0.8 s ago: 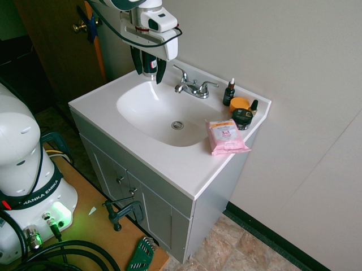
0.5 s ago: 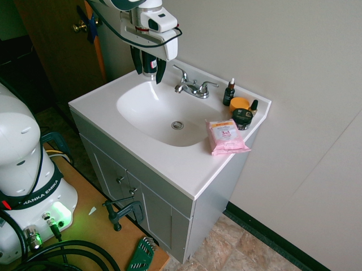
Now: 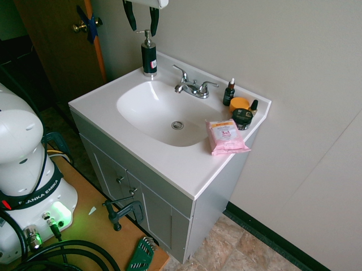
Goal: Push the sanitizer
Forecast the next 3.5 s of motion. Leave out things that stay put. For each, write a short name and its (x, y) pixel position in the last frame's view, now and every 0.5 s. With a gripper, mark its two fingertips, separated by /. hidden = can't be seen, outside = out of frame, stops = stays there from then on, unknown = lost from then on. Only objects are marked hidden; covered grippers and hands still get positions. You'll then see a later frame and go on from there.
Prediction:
gripper: (155, 36)/(137, 29) (150, 18)/(133, 14) (148, 17)/(139, 14) (146, 20)/(142, 19) (148, 24)/(148, 24) (148, 29)/(148, 29) (146, 32)/(146, 32) (155, 16)/(155, 16)

